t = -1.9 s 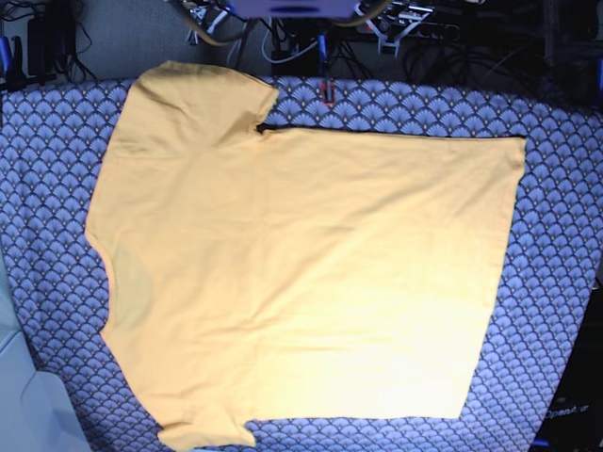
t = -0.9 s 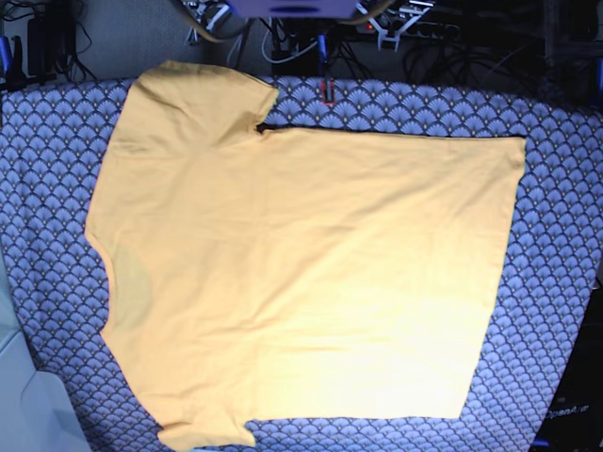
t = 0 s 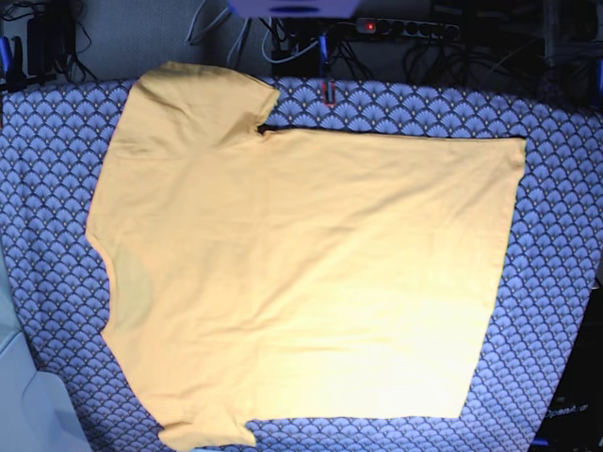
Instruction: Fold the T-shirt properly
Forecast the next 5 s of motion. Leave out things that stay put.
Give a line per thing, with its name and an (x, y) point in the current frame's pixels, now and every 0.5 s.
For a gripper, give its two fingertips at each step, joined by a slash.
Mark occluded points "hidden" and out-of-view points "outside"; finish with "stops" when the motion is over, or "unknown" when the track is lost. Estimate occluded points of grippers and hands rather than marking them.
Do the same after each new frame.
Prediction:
robot's left gripper: outside outside outside (480, 76)/(468, 76) (496, 110)/(483, 110) (525, 113)/(498, 115) (542, 111)/(516, 115) (548, 113)/(521, 118) (547, 115)/(521, 120) (540, 138)/(516, 145) (527, 136)/(505, 144)
robot's right gripper: outside outside outside (160, 87)/(156, 87) (136, 120)/(120, 122) (126, 102)/(111, 101) (134, 92)/(119, 91) (148, 90)/(133, 91) (159, 92)/(152, 93) stops

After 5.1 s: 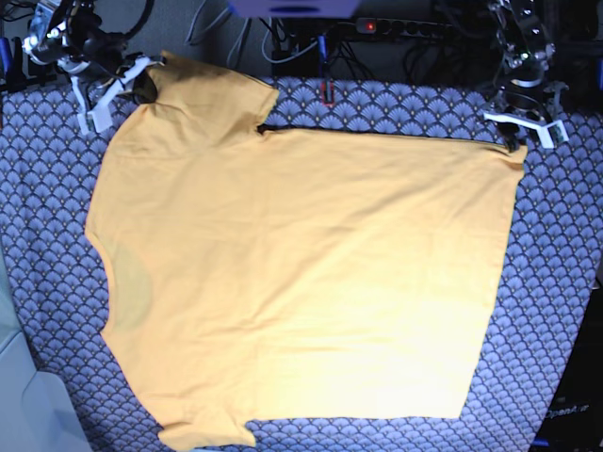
yellow T-shirt: (287, 260) (287, 260) (287, 260) (287, 260) (287, 260) (283, 250) (286, 242) (286, 246) (286, 276) (286, 287) (285, 293)
robot's left gripper: (527, 139)/(505, 148) (524, 141)/(502, 150) (521, 140)/(501, 150) (523, 147)/(504, 159) (514, 148)/(513, 149) (508, 141)/(507, 141) (532, 132)/(531, 133) (538, 138)/(537, 139) (524, 182)/(523, 182) (522, 236)/(521, 237) (524, 260)/(523, 260)
robot's right gripper: (157, 91)/(155, 91) (157, 90)/(156, 91) (157, 91)/(156, 91) (156, 90)/(154, 90) (156, 90)/(155, 90) (147, 78)/(145, 79) (129, 86)/(128, 86) (119, 126)/(117, 127) (103, 193)/(101, 193) (117, 224)/(115, 225) (122, 245)/(120, 245)

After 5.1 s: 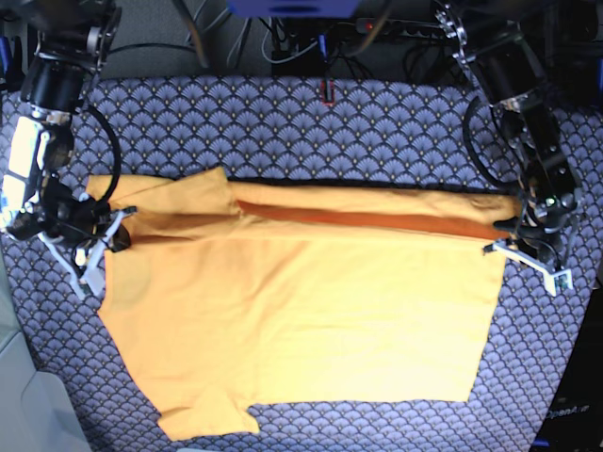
robot's left gripper: (522, 263)/(520, 264) (509, 280)/(508, 281) (512, 300)/(511, 301) (511, 299)/(509, 300) (525, 285)/(495, 293) (529, 243)/(499, 249) (551, 210)/(522, 218) (552, 208)/(523, 216) (546, 221)/(518, 230) (520, 234)/(491, 242) (512, 230)/(484, 237)
robot's right gripper: (129, 242)/(127, 243) (126, 264)/(124, 265) (123, 269)/(121, 270) (120, 279)/(119, 279) (128, 275)/(106, 281) (94, 221)/(70, 226) (104, 201)/(80, 204) (105, 205)/(98, 206) (97, 207)/(94, 208) stops

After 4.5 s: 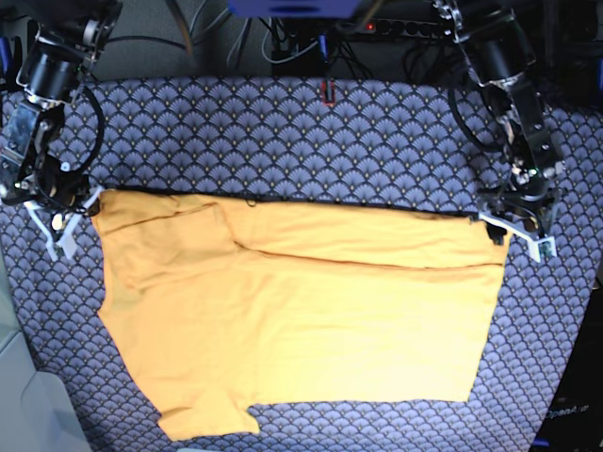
yellow T-shirt: (283, 302) (283, 302) (283, 302) (285, 293) (289, 278) (293, 236) (295, 223) stops
robot's left gripper: (520, 234)/(491, 242) (512, 230)/(484, 237) (508, 227)/(482, 235) (495, 231)/(494, 231) (513, 205)/(511, 205) (516, 148)/(514, 148) (514, 127)/(513, 127) (526, 127)/(505, 131) (546, 140)/(514, 144) (568, 145)/(536, 150) (569, 166)/(536, 169)
robot's right gripper: (97, 207)/(95, 208) (97, 207)/(95, 207) (97, 207)/(95, 208) (92, 210)/(90, 210) (83, 184)/(81, 185) (85, 142)/(83, 143) (87, 123)/(85, 124) (91, 120)/(80, 124) (66, 146)/(40, 151) (82, 289)/(57, 293) (148, 321)/(126, 323)

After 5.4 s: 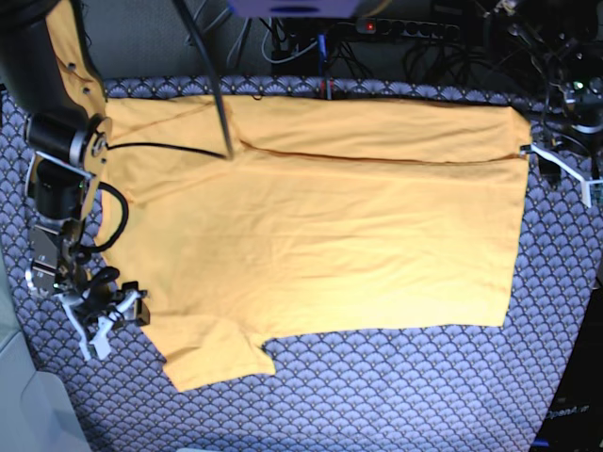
robot's left gripper: (589, 184)/(554, 187) (589, 178)/(554, 181) (588, 174)/(553, 176) (587, 168)/(553, 170) (586, 168)/(552, 170) (587, 169)/(552, 172) (600, 228)/(566, 234) (586, 243)/(555, 250) (541, 298)/(511, 304) (526, 300)/(498, 308) (516, 294)/(488, 301)
robot's right gripper: (148, 319)/(126, 322) (148, 311)/(126, 313) (154, 311)/(132, 311) (142, 313)/(119, 311) (141, 300)/(119, 296) (135, 300)/(131, 299) (138, 306)/(136, 306) (129, 304)/(127, 304) (131, 300)/(129, 300) (132, 290)/(130, 290) (131, 291)/(130, 291)

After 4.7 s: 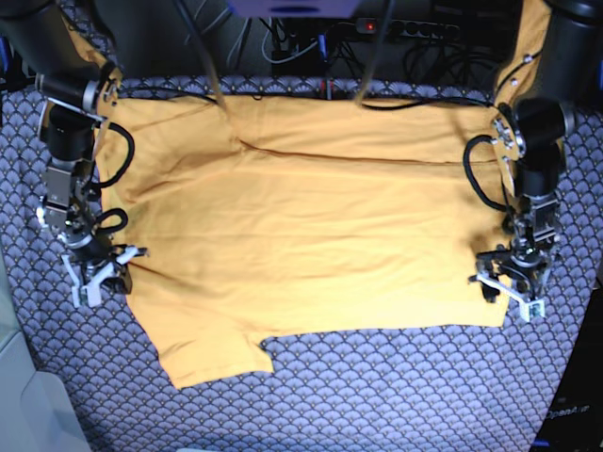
yellow T-shirt: (295, 222) (295, 222) (295, 222) (295, 221) (295, 221) (295, 220) (295, 220) (295, 220) (294, 218) (294, 210) (298, 192)
robot's left gripper: (514, 294)/(486, 300) (510, 297)/(495, 300) (504, 293)/(500, 294) (511, 309)/(508, 309) (520, 309)/(496, 313) (519, 287)/(490, 295) (517, 291)/(489, 301) (500, 291)/(497, 293) (503, 284)/(502, 284) (510, 287)/(508, 288) (537, 258)/(535, 258)
robot's right gripper: (131, 292)/(130, 292) (131, 291)/(130, 291) (125, 288)/(124, 288) (125, 289)/(124, 289) (127, 286)/(125, 287) (126, 287)/(124, 287) (126, 286)/(125, 287) (126, 287)/(124, 287) (125, 287)/(124, 287) (115, 277)/(114, 277) (115, 235)/(114, 236)

